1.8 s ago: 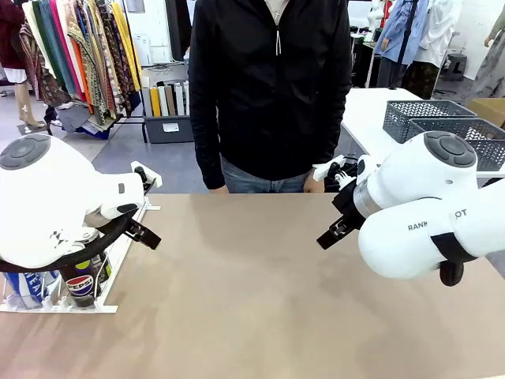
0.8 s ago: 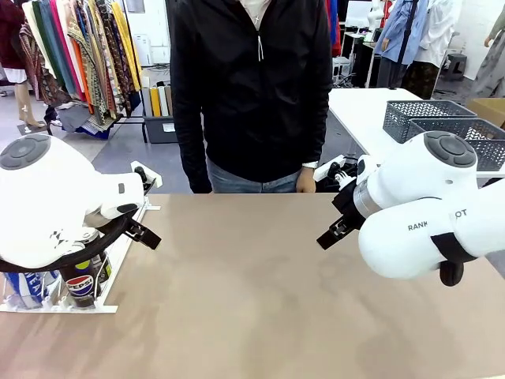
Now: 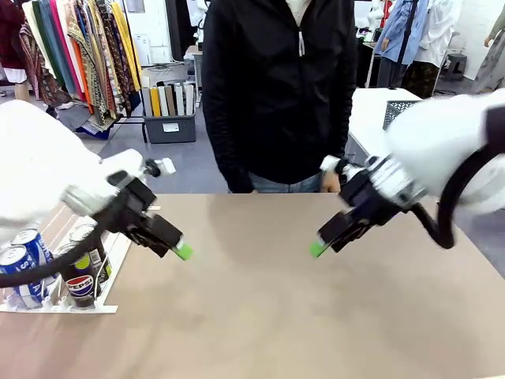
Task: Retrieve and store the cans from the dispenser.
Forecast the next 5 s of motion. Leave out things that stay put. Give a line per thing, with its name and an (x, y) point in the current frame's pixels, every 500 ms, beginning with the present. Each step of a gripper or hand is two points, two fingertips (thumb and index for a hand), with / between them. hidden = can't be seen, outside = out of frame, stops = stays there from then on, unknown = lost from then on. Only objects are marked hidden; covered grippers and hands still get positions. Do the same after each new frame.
gray plastic basket: hidden (459, 144) (460, 146) (462, 147) (437, 188) (412, 231) (413, 242) stops
hand on the left: (256, 206)/(249, 215) (351, 181)/(348, 189) (405, 159)/(409, 169) (430, 140)/(444, 152) (395, 155)/(401, 172) (355, 176)/(350, 198) (353, 186)/(349, 207) (302, 179)/(300, 193) (258, 187)/(255, 197) (219, 203)/(213, 212) (216, 207)/(210, 216)
hand on the right: (324, 190)/(329, 197) (367, 158)/(373, 162) (392, 138)/(400, 140) (405, 125)/(414, 127) (410, 149)/(420, 151) (414, 177)/(423, 180) (415, 188)/(421, 190) (371, 183)/(379, 186) (339, 186)/(347, 192) (316, 195)/(320, 203) (316, 198)/(321, 207)
robot's left gripper: (187, 256)/(166, 252) (39, 177)/(48, 207) outside outside outside outside (73, 233)/(33, 231) (81, 235)/(39, 232) (90, 242)/(47, 241) (94, 249)/(49, 253) (93, 260)/(49, 265)
robot's right gripper: (336, 251)/(315, 253) (460, 225)/(475, 191) outside outside stops

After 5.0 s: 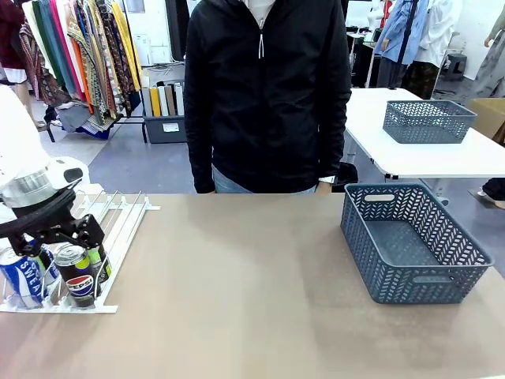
black Pepsi can: (77, 276) (77, 276) (74, 273) (69, 261) (29, 219) (21, 204) (26, 204) (155, 215) (260, 247) (254, 240) (253, 245)
black Pepsi can: (92, 254) (92, 254) (91, 254) (90, 256) (78, 276) stops
hand on the left: (216, 207)/(210, 216) (219, 207)/(213, 216) (232, 207)/(225, 216) (253, 205)/(247, 214) stops
hand on the right: (316, 198)/(321, 207) (319, 197)/(324, 205) (328, 196)/(332, 205) (344, 197)/(348, 205) stops
robot's left gripper: (93, 260)/(49, 265) (93, 260)/(52, 264) (88, 264)/(59, 266) (85, 255)/(55, 255) (36, 197)/outside (30, 188)/outside (44, 189)/(3, 188) (244, 196)/(214, 190) (273, 242)/(249, 234) (269, 237)/(246, 228) (268, 242)/(245, 232)

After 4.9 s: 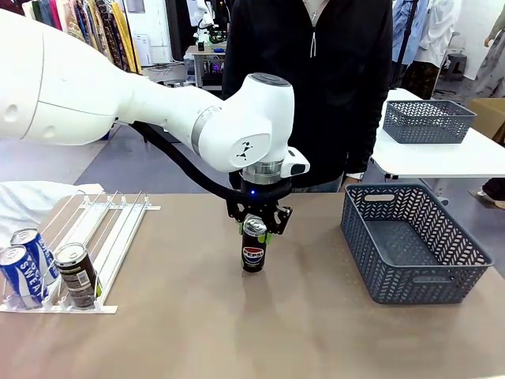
black Pepsi can: (253, 244) (252, 247) (252, 248) (252, 248) (274, 235) (359, 213) (404, 211) (403, 216) stops
hand on the left: (252, 202)/(246, 212) (253, 200)/(247, 210) (275, 188)/(269, 195) (276, 206)/(252, 216) (287, 211)/(266, 229) (368, 195)/(370, 212) (413, 194)/(423, 206) (367, 199)/(373, 209) (293, 202)/(293, 211) (219, 204)/(213, 212) (223, 206)/(216, 214)
hand on the right: (341, 196)/(345, 205) (341, 196)/(345, 205) (340, 196)/(344, 205) (339, 193)/(343, 202) (338, 191)/(342, 200) outside outside outside outside (312, 195)/(316, 204) (315, 196)/(320, 205)
robot's left gripper: (267, 241)/(245, 232) (275, 237)/(241, 224) (262, 182)/(220, 176) (114, 131)/(92, 157) outside outside outside outside (45, 176)/(6, 205) (63, 212)/(6, 217) (69, 210)/(13, 216)

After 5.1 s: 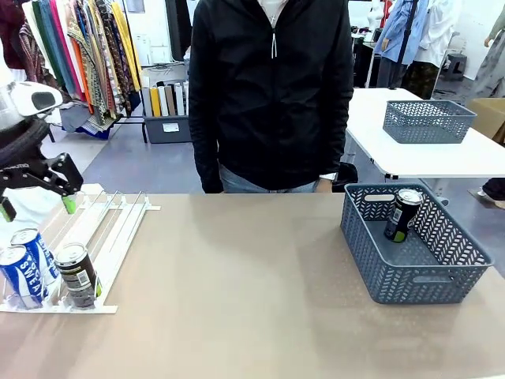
black Pepsi can: (78, 276) (78, 276) (78, 276) (78, 276) (78, 276) (78, 276) (77, 276) (67, 260) (43, 214) (60, 187) (138, 198)
hand on the left: (223, 206)/(217, 215) (227, 207)/(221, 216) (256, 206)/(249, 215) (266, 201)/(259, 211) (258, 198)/(251, 208) (252, 201)/(245, 211) stops
hand on the right: (316, 197)/(320, 205) (324, 196)/(328, 205) (345, 199)/(349, 208) (357, 193)/(361, 202) (350, 191)/(354, 200) (345, 197)/(349, 206) stops
robot's left gripper: (72, 211)/(17, 217) (90, 234)/(42, 241) (101, 262)/(57, 267) (102, 263)/(58, 268) (97, 264)/(53, 268) (97, 268)/(53, 272) (92, 270)/(63, 272) (89, 263)/(60, 266) (54, 197)/(16, 200) (42, 177)/(2, 180) (61, 186)/(24, 188)

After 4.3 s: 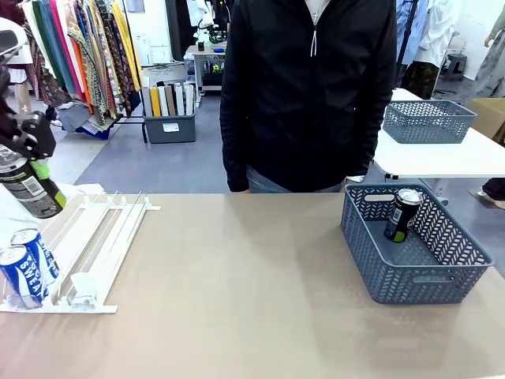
black Pepsi can: (28, 182) (106, 194) (185, 205) (249, 217) (256, 228) (256, 235) (257, 242) (258, 242) (258, 242) (286, 224) (344, 209)
hand on the left: (250, 205)/(243, 214) (250, 205)/(243, 214) (250, 205)/(242, 214) (249, 205)/(242, 214) (249, 205)/(242, 214) (249, 204)/(242, 214) (250, 204)/(243, 213) (257, 195)/(249, 204) (279, 188)/(267, 197) (300, 192)/(288, 209) (354, 189)/(353, 204)
robot's left gripper: (44, 175)/(3, 178) (46, 180)/(6, 182) (141, 187)/(113, 186) (268, 219)/(248, 210) (264, 231)/(247, 221) (266, 235)/(248, 225) (269, 234)/(247, 221) (273, 206)/(244, 192) (183, 152)/(153, 155) outside outside

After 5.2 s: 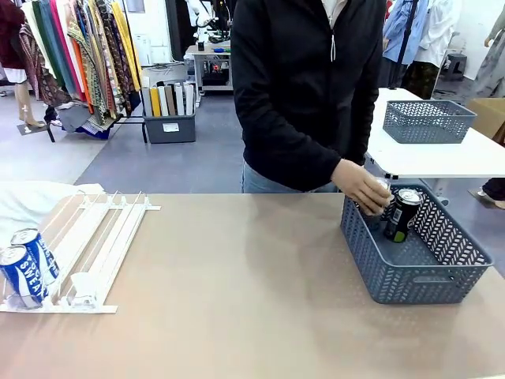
black Pepsi can: (403, 216) (403, 216) (403, 216) (403, 216) (403, 216) (403, 216) (403, 216) (406, 209) (422, 175) (434, 146) (439, 140)
black Pepsi can: (375, 205) (376, 210) (377, 215) (377, 216) (377, 216) (377, 216) (377, 216) (382, 209) (407, 178) (429, 152) (440, 146)
gray plastic basket: (413, 242) (413, 242) (413, 242) (413, 242) (413, 242) (413, 242) (413, 242) (417, 234) (437, 192) (454, 155) (461, 145)
hand on the left: (384, 186)/(391, 197) (324, 187)/(324, 197) (264, 189)/(258, 197) (238, 197)/(232, 205) (222, 207)/(215, 216) (246, 195)/(241, 205) (306, 182)/(306, 194) (362, 189)/(359, 213) (402, 169)/(402, 186) (439, 151)/(442, 162) (457, 142)/(457, 154)
hand on the right: outside outside (323, 195)/(327, 204) (321, 196)/(325, 205) (318, 197)/(323, 206) (328, 189)/(334, 197) (371, 181)/(379, 186) (414, 184)/(426, 185) (409, 154)/(419, 153) (405, 128)/(413, 125) (408, 124)/(417, 121)
robot's left gripper: outside outside outside outside (2, 217)/outside (21, 231)/outside (33, 255)/outside (36, 270)/outside (36, 269)/(2, 270) (32, 271)/(8, 271) (19, 256)/outside

